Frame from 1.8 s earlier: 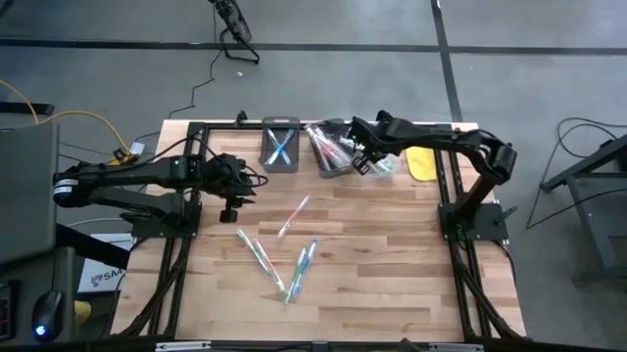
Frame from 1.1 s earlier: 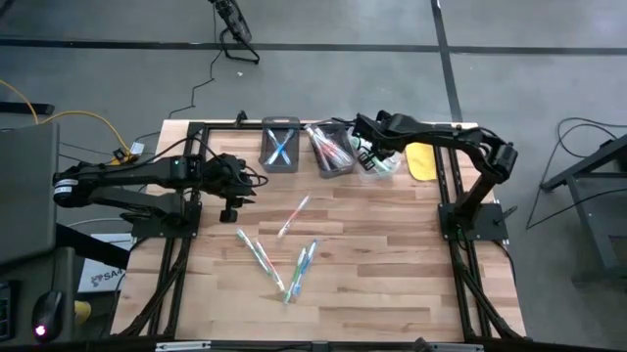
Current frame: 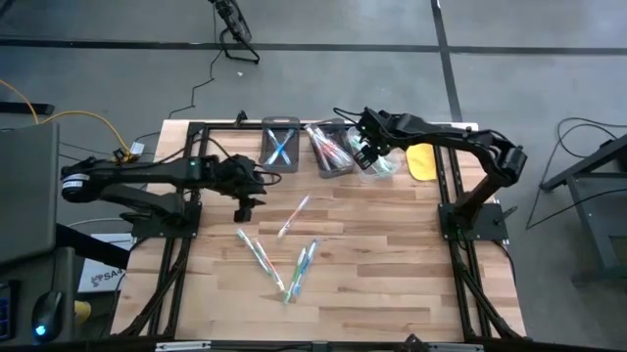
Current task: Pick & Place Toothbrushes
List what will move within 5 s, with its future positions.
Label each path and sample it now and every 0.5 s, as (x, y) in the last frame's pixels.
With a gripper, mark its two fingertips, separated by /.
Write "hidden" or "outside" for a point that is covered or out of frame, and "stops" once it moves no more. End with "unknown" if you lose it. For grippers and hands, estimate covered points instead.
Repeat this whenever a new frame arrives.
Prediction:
red and white toothbrush: (294, 216) (294, 216) (294, 216) (293, 214) (288, 211) (287, 208) (291, 205) (295, 201) (302, 197) (315, 159) (325, 145)
robot's left gripper: (266, 194)/(265, 203) (281, 198)/(283, 209) (290, 201)/(294, 212) (290, 206)/(294, 216) (288, 214)/(288, 215) (299, 206)/(299, 207) (300, 201)/(300, 201) (296, 200)/(296, 200) (297, 198)/(297, 201) (277, 180)/(277, 195) (268, 181)/(270, 197)
robot's right gripper: (368, 154)/(375, 148) (371, 153)/(383, 143) (367, 164)/(378, 153) (365, 170)/(377, 159) (349, 180)/(359, 167) (329, 201)/(335, 186) (317, 210)/(320, 195) (310, 206)/(312, 197) (312, 202)/(313, 201) (332, 166)/(333, 165) (338, 150)/(339, 150)

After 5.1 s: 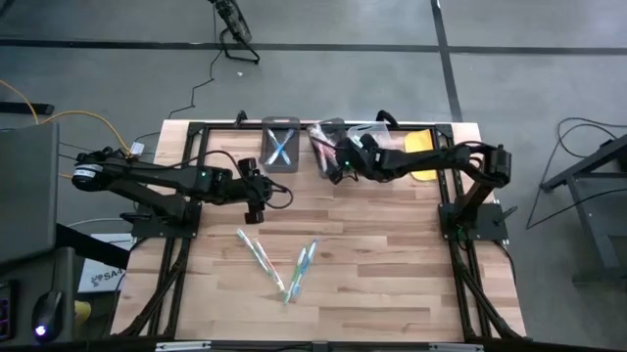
robot's left gripper: (268, 181)/(270, 197) (270, 182)/(272, 197) (269, 182)/(271, 197) (269, 182)/(271, 197) (269, 182)/(271, 197) (269, 182)/(271, 197) (269, 182)/(271, 197) (266, 189)/(266, 204) (251, 221)/(244, 234) (249, 231)/(241, 243) (246, 230)/(240, 239)
robot's right gripper: (337, 154)/(338, 153) (336, 159)/(338, 157) (339, 153)/(353, 143) (353, 147)/(363, 141) (352, 148)/(360, 142) (357, 143)/(358, 142) (365, 141)/(365, 141) (358, 140)/(369, 133) (359, 157)/(371, 145) (353, 174)/(363, 161) (352, 181)/(362, 167)

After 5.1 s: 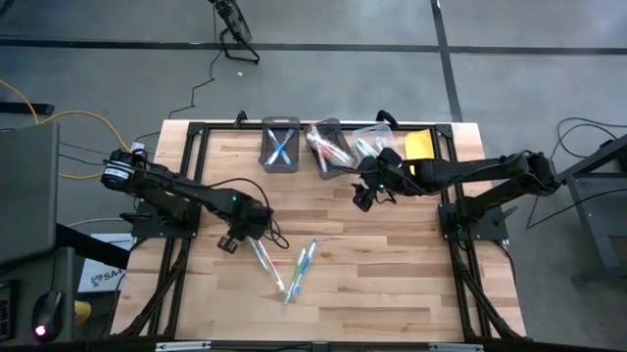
green and white toothbrush: (255, 252) (258, 249) (277, 231) (288, 222) (290, 221) (290, 221) (302, 213) (342, 180) (371, 159) (368, 152) (368, 151)
red and white toothbrush: (270, 265) (302, 224) (314, 209) stops
robot's left gripper: (245, 232)/(242, 236) (238, 241)/(238, 241) (266, 225)/(266, 226) (274, 212)/(273, 212) (274, 212)/(274, 212) (273, 212)/(273, 212) (273, 206)/(270, 215) (265, 195)/(263, 209) stops
robot's right gripper: (351, 184)/(361, 169) (352, 200)/(361, 185) (324, 239)/(330, 221) (307, 245)/(312, 227) (304, 241)/(308, 226) (304, 233)/(304, 231) (309, 230)/(309, 230) (358, 184)/(358, 184) (382, 165)/(382, 165) (375, 159)/(375, 158) (375, 159)/(383, 152)

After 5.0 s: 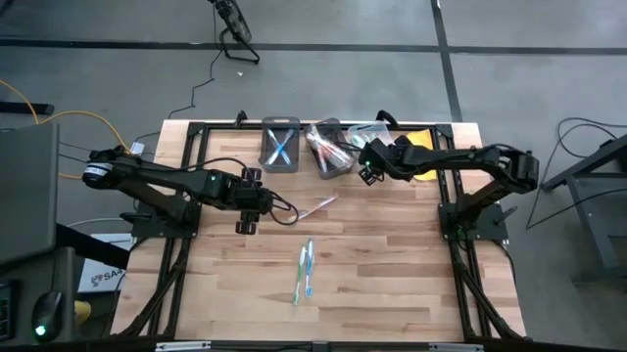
red and white toothbrush: (315, 208) (315, 208) (315, 208) (315, 209) (315, 213) (315, 217) (317, 218) (319, 217) (319, 216) (319, 215) (322, 195)
robot's left gripper: (263, 195)/(262, 209) (276, 205)/(275, 218) (290, 211)/(291, 224) (293, 212)/(294, 224) (293, 213)/(294, 226) (295, 219)/(295, 224) (295, 220)/(295, 221) (299, 217)/(299, 218) (299, 217)/(299, 218) (299, 217)/(299, 218) (281, 197)/(281, 210)
robot's right gripper: (375, 159)/(382, 153) (370, 166)/(380, 158) (360, 192)/(368, 182) (353, 207)/(360, 196) (350, 208)/(357, 197) (349, 208)/(356, 198) (337, 229)/(341, 217) (328, 231)/(331, 219) (330, 220)/(333, 209) (331, 218)/(332, 217) (341, 193)/(341, 192)

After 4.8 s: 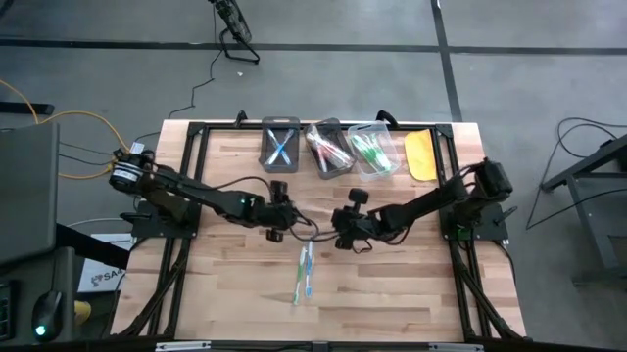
red and white toothbrush: (318, 214) (328, 166) (328, 147) stops
robot's left gripper: (293, 204)/(292, 214) (270, 195)/(271, 207) (269, 195)/(271, 207) (269, 195)/(271, 207) (269, 195)/(270, 207) (277, 208)/(276, 220) (289, 235)/(281, 245) (299, 257)/(290, 264) (303, 269)/(293, 274) (298, 273)/(291, 276) (294, 273)/(293, 274)
robot's right gripper: (334, 212)/(334, 211) (345, 166)/(345, 166) (341, 160)/(342, 160) (340, 153)/(340, 153) (338, 156)/(342, 152) (340, 167)/(348, 154) (341, 210)/(347, 194) (345, 242)/(351, 224) (342, 249)/(349, 231) (339, 254)/(346, 236) (339, 254)/(345, 236)

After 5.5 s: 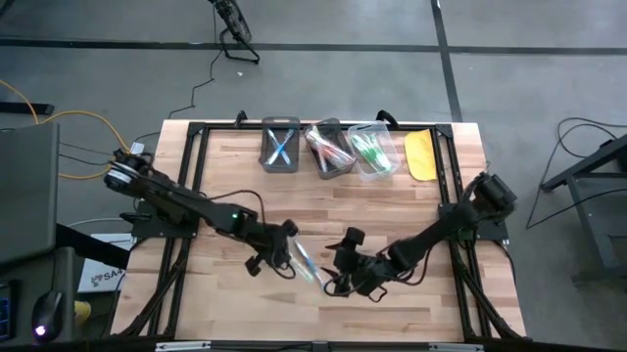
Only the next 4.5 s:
green and white toothbrush: (295, 261) (298, 238) (303, 234) (304, 234) (307, 234) (344, 199) (360, 173) (370, 151) stops
robot's left gripper: (289, 259)/(289, 259) (292, 235)/(292, 235) (303, 235)/(302, 235) (304, 236)/(304, 236) (302, 236)/(302, 236) (285, 209)/(284, 217) (274, 207)/(274, 216) stops
robot's right gripper: (321, 266)/(326, 248) (315, 262)/(319, 244) (311, 253)/(318, 235) (306, 247)/(310, 235) (308, 242)/(308, 241) (330, 196)/(330, 196) (366, 144)/(366, 143) (372, 134)/(373, 134) (373, 132)/(374, 132) (368, 131)/(377, 131)

